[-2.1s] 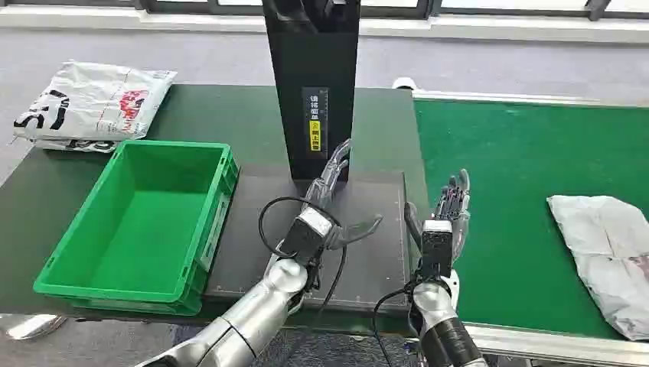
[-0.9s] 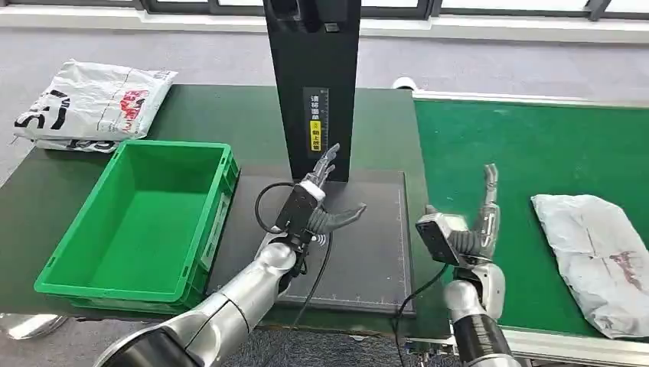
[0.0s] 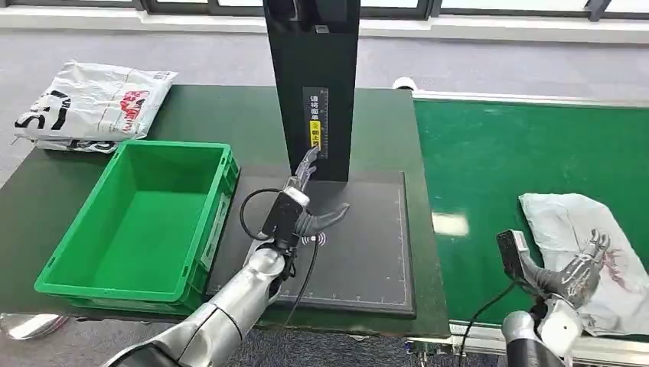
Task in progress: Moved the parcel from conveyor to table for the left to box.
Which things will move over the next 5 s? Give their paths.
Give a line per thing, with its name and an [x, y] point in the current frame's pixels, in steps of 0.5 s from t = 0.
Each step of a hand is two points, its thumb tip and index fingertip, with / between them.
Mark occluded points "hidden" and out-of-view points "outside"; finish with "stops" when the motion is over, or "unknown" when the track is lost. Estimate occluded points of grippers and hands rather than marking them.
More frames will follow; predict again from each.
white mailer bag with faint red print: [586, 264] [580, 264] [570, 264] [565, 261] [561, 259] [546, 215] [490, 145] [393, 134] [359, 162] [340, 199] [340, 204]
plump grey-white mailer bag: hidden hidden hidden hidden hidden hidden [646, 220] [645, 227] [644, 233] [643, 238] [640, 243]
left robot hand: [348, 206]/[318, 148] [344, 206]/[314, 151] [348, 209]/[318, 154] [345, 207]/[315, 153] [343, 206]/[312, 152] [336, 200]/[304, 147] [327, 190]/[292, 137] [328, 187]/[293, 134] [321, 179]/[285, 127] [312, 170]/[274, 120] [299, 161]/[249, 114]
right robot hand: [520, 240]/[605, 236] [542, 299]/[615, 302] [551, 292]/[598, 299] [548, 285]/[590, 291] [545, 279]/[581, 284] [539, 252]/[573, 253] [499, 212]/[530, 204] [414, 209]/[439, 191] [377, 226]/[389, 201] [353, 248]/[350, 216] [361, 251]/[397, 188]

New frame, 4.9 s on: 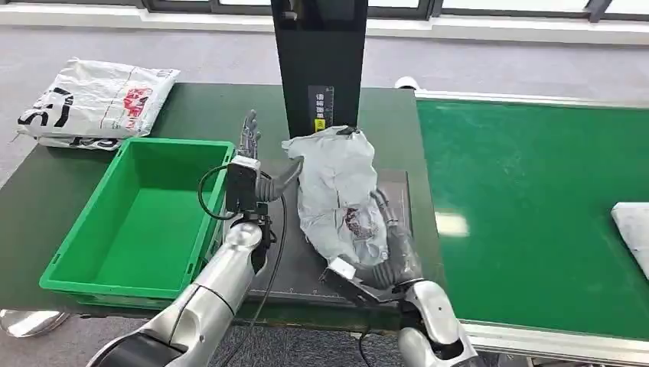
white mailer bag with faint red print: [339, 199] [343, 224] [347, 240] [351, 241] [352, 241] [351, 241] [228, 149] [119, 104] [134, 157] [144, 179] [145, 183]
plump grey-white mailer bag: [641, 242] [639, 246] [637, 249] [635, 253] [632, 256] [628, 258] [618, 256] [615, 260] [611, 262] [606, 262] [601, 262]
left robot hand: [301, 159]/[253, 112] [292, 167]/[231, 123] [343, 261]/[363, 223] [344, 262]/[349, 238] [346, 262]/[342, 244] [347, 262]/[342, 244] [224, 160]/[200, 136] [134, 127]/[107, 106] [168, 168]/[143, 155] [169, 157]/[130, 136] [143, 123]/[96, 96]
right robot hand: [343, 258]/[376, 192] [432, 227]/[481, 175] [431, 215]/[469, 171] [427, 216]/[463, 174] [425, 218]/[461, 175] [425, 218]/[461, 175] [443, 232]/[484, 197] [447, 237]/[487, 202] [445, 237]/[485, 200] [449, 237]/[491, 202] [451, 238]/[493, 204]

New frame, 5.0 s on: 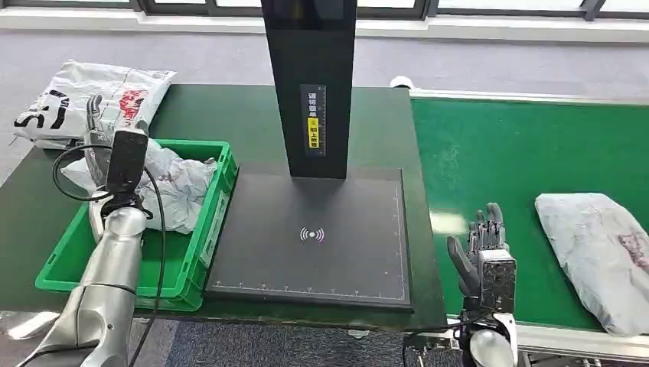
plump grey-white mailer bag: [601, 262] [597, 262] [592, 261] [586, 261] [579, 259] [569, 257] [565, 232] [512, 212] [423, 206] [366, 212] [364, 226]
flat white mailer with red logo: hidden hidden hidden hidden hidden [647, 200] [647, 202] [646, 206] [646, 212] [644, 217] [642, 222]
left robot hand: [143, 123]/[96, 96] [234, 158]/[224, 123] [305, 203]/[305, 151] [332, 228]/[327, 165] [334, 233]/[328, 167] [330, 234]/[324, 171] [318, 219]/[298, 161] [313, 204]/[284, 150] [315, 197]/[285, 144] [317, 191]/[286, 140] [316, 188]/[284, 134]
right robot hand: [451, 238]/[493, 204] [489, 240]/[554, 207] [531, 251]/[617, 245] [552, 269]/[643, 275] [561, 292]/[629, 295] [565, 299]/[613, 304] [579, 241]/[618, 240] [525, 204]/[561, 195] [421, 205]/[454, 188] [351, 209]/[373, 184] [358, 227]/[380, 183]

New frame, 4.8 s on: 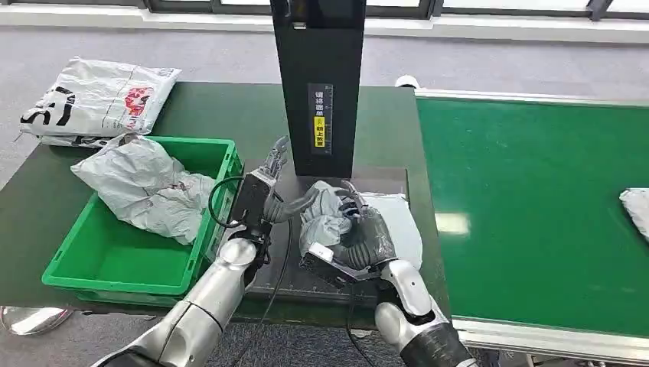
plump grey-white mailer bag: [362, 225] [368, 228] [399, 232] [398, 245] [398, 259] [398, 259] [398, 259] [393, 261] [367, 272] [346, 276] [342, 277]
flat white mailer with red logo: [643, 220] [641, 224] [639, 229] [637, 233] [635, 236] [632, 240] [629, 243] [625, 245] [618, 246] [612, 246] [605, 246]
left robot hand: [317, 190]/[287, 138] [313, 187]/[280, 128] [337, 248]/[351, 203] [341, 256]/[347, 225] [346, 264]/[344, 246] [310, 199]/[309, 183] [313, 205]/[311, 161] [330, 234]/[331, 162] [300, 180]/[277, 121] [288, 154]/[254, 102] [307, 190]/[285, 133]
right robot hand: [342, 215]/[348, 185] [381, 244]/[429, 181] [444, 213]/[487, 178] [440, 212]/[480, 180] [436, 211]/[474, 182] [439, 213]/[476, 185] [436, 214]/[474, 188] [421, 220]/[453, 198] [369, 232]/[397, 191] [326, 234]/[351, 181] [369, 217]/[407, 168]

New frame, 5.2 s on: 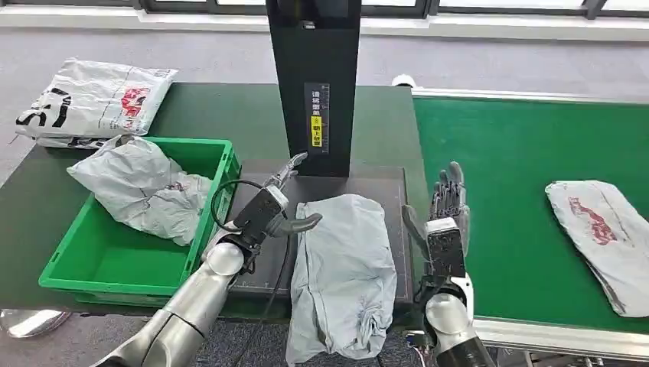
plump grey-white mailer bag: [343, 278] [345, 286] [348, 289] [338, 261] [257, 127] [141, 136] [133, 177] [146, 197] [151, 209] stops
flat white mailer with red logo: [602, 246] [596, 246] [593, 249] [587, 246] [582, 246] [577, 245] [571, 244] [565, 242] [558, 242] [551, 242] [545, 241]
left robot hand: [320, 216]/[306, 154] [333, 270]/[351, 236] [340, 281]/[362, 254] [332, 251]/[339, 226] [231, 113]/[228, 77] [133, 115]/[116, 88] [140, 158]/[124, 136] [166, 184]/[147, 164] [147, 131]/[86, 102] [202, 132]/[158, 90] [248, 154]/[211, 100]
right robot hand: [407, 207]/[455, 163] [465, 204]/[519, 171] [474, 197]/[526, 164] [467, 210]/[517, 174] [472, 217]/[521, 185] [475, 228]/[525, 197] [482, 229]/[532, 198] [485, 231]/[535, 200] [477, 225]/[527, 196] [456, 218]/[504, 186] [443, 214]/[491, 183]

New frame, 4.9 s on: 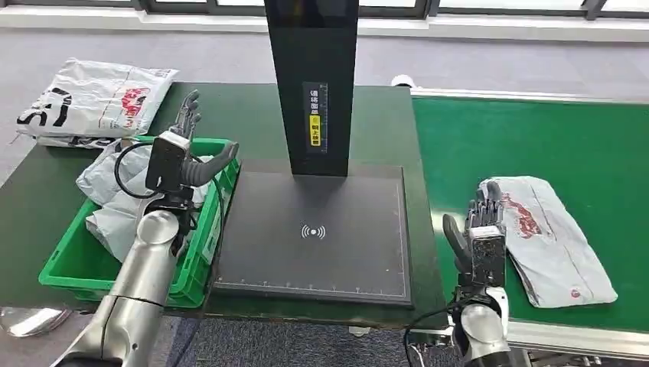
flat white mailer with red logo: [547, 241] [540, 241] [533, 240] [523, 241] [509, 244] [521, 197] [449, 166] [358, 193] [324, 224] [335, 242] [338, 250]
left robot hand: [236, 145]/[196, 92] [297, 189]/[272, 133] [336, 218]/[320, 162] [341, 223]/[325, 167] [342, 220]/[328, 164] [318, 205]/[295, 152] [297, 188]/[262, 137] [291, 174]/[254, 124] [297, 169]/[261, 117] [319, 203]/[301, 147] [345, 267]/[364, 233]
right robot hand: [446, 215]/[493, 182] [432, 212]/[481, 185] [453, 223]/[513, 207] [504, 260]/[565, 255] [522, 288]/[559, 283] [547, 255]/[580, 249] [488, 227]/[519, 215] [402, 250]/[424, 230] [369, 273]/[388, 237] [416, 239]/[465, 181] [476, 207]/[527, 161]

